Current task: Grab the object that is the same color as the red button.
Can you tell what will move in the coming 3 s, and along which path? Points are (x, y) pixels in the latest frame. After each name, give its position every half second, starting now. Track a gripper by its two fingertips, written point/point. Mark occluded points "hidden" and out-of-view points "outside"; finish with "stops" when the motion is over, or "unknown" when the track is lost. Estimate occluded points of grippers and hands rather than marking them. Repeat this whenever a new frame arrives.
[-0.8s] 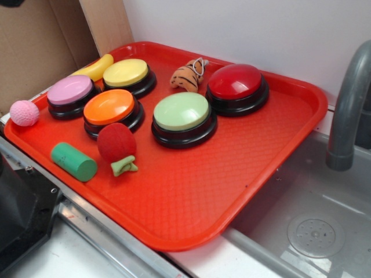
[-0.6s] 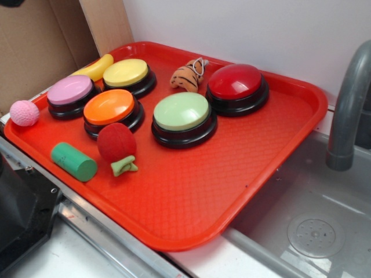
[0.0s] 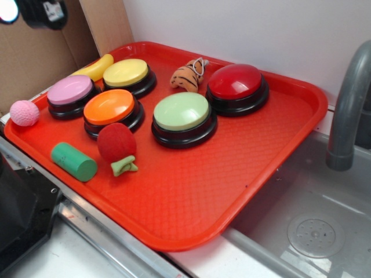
red plush strawberry: (118, 148) (118, 148) (118, 148) (117, 148) (113, 149) (118, 129) (126, 108)
robot's right gripper: (18, 25)/(57, 28) (61, 82)/(108, 85) (89, 126)/(135, 124) (96, 145)/(141, 143) (103, 147)/(137, 146) (109, 134)/(138, 137) (126, 79)/(155, 87)

